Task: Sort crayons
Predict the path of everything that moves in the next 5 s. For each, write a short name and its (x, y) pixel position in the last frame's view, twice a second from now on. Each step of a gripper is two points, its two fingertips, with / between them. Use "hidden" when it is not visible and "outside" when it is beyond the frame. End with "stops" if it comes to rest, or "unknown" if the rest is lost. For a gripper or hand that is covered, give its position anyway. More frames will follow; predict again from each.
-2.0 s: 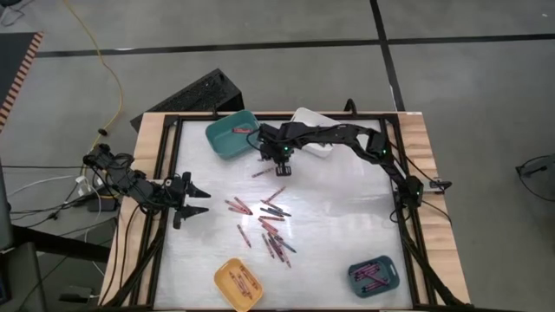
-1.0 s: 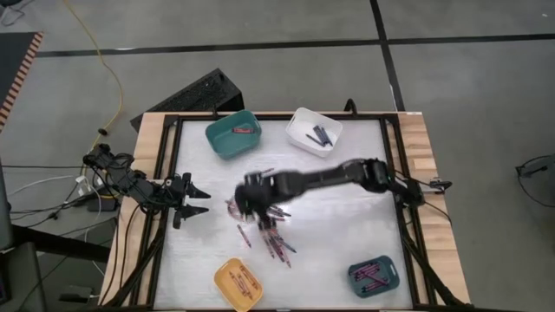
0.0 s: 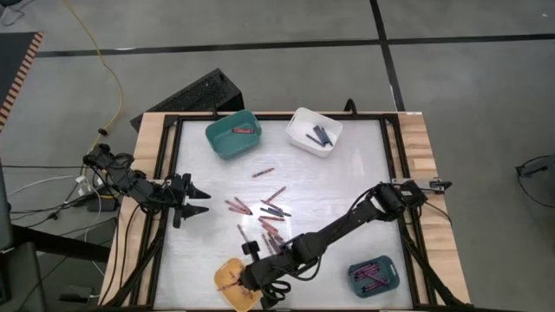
robot's right gripper: (239, 283)/(239, 283) (246, 283)/(246, 283) (246, 286)/(245, 281) (249, 224)/(248, 218) (263, 178)/(263, 173) (265, 175)/(265, 171) (265, 177)/(264, 170) (265, 173)/(265, 164) (266, 173)/(266, 165) (267, 180)/(267, 172) (272, 182)/(272, 181)

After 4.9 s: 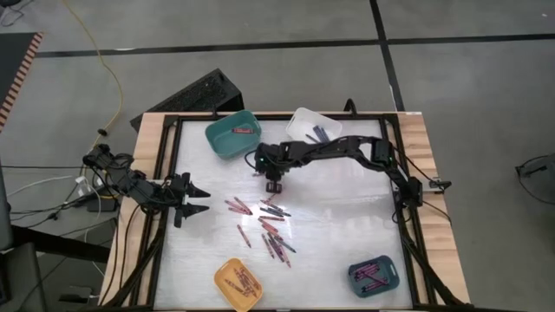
orange crayon: (264, 173) hidden (242, 231) (237, 269) (236, 291) stops
robot's right gripper: (272, 182)/(272, 179) (270, 188)/(270, 188) (249, 230)/(249, 230) (239, 294)/(239, 294) (244, 290)/(242, 287) (244, 264)/(244, 260) (274, 208)/(274, 204) (278, 194)/(276, 185) (280, 200)/(278, 191) (280, 195)/(280, 194) (266, 199)/(266, 199)

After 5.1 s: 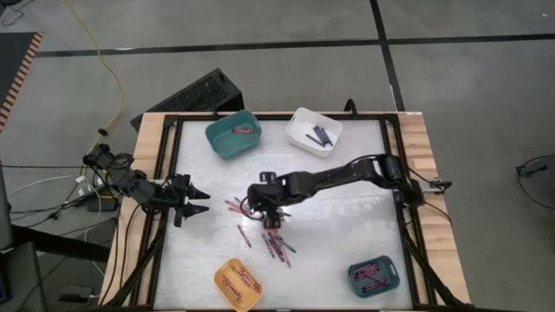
orange crayon: hidden (238, 255) (232, 290) (233, 287) (234, 284) stops
orange crayon: hidden (271, 205) (271, 205) (271, 205) (271, 205) (271, 205) hidden hidden hidden hidden (239, 262)
robot's right gripper: (261, 204)/(261, 204) (241, 255)/(241, 255) (233, 291)/(232, 290) (235, 290)/(235, 289) (238, 285)/(237, 280) (261, 232)/(261, 228) (274, 201)/(275, 197) (269, 204)/(271, 196) (269, 209)/(270, 202) (265, 206)/(265, 205) (236, 244)/(236, 244)

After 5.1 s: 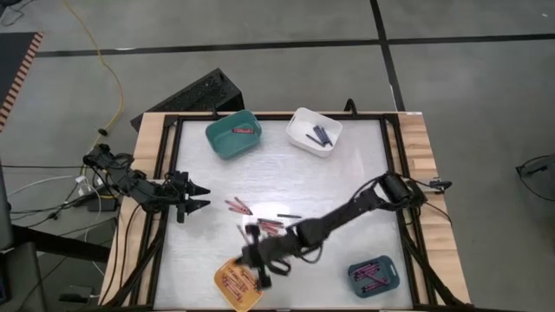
orange crayon: (239, 262) (236, 283) (234, 285) (234, 280) stops
blue crayon: (289, 216) (289, 216) (289, 216) (289, 216) (289, 216) hidden hidden (289, 216) (287, 211) (285, 202) hidden
robot's right gripper: (234, 260)/(234, 260) (231, 295)/(230, 294) (231, 288)/(231, 287) (233, 285)/(232, 281) (273, 231)/(273, 228) (294, 219)/(293, 215) (289, 218)/(289, 215) (293, 218)/(293, 213) (295, 214)/(296, 213) (289, 210)/(289, 210) (292, 162)/(292, 162)

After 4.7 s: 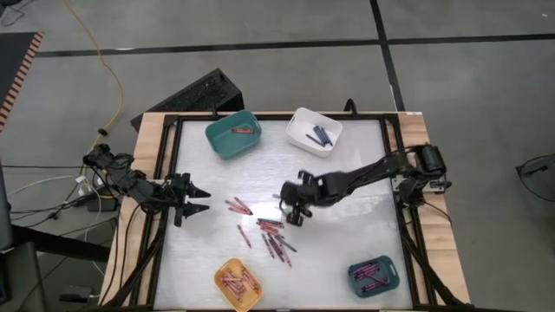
blue crayon: (284, 198) hidden hidden hidden (314, 131) stops
blue crayon: (286, 244) (286, 244) (286, 244) (286, 244) (286, 244) (286, 244) (286, 244) (286, 244) (286, 244) (293, 225) (299, 205)
robot's right gripper: (287, 199)/(287, 199) (300, 140)/(300, 140) (312, 129)/(312, 129) (310, 131)/(314, 129) (287, 168)/(289, 165) (288, 235)/(289, 230) (288, 245)/(291, 238) (288, 247)/(290, 241) (292, 246)/(294, 241) (295, 245)/(295, 245) (302, 225)/(302, 225)

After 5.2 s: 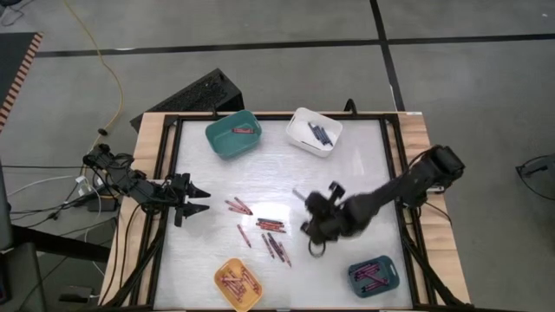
blue crayon: (302, 197) (310, 143) hidden (312, 143) stops
blue crayon: (270, 221) (270, 221) (270, 221) (270, 221) (270, 221) (270, 221) (270, 221) (270, 221) (271, 217) (272, 208) (273, 199)
robot's right gripper: (308, 201)/(308, 201) (315, 148)/(315, 148) (311, 138)/(311, 138) (313, 139)/(316, 137) (297, 150)/(301, 145) (271, 211)/(272, 204) (267, 224)/(269, 217) (269, 221)/(270, 214) (272, 218)/(273, 212) (277, 214)/(278, 210) (278, 210)/(278, 210)

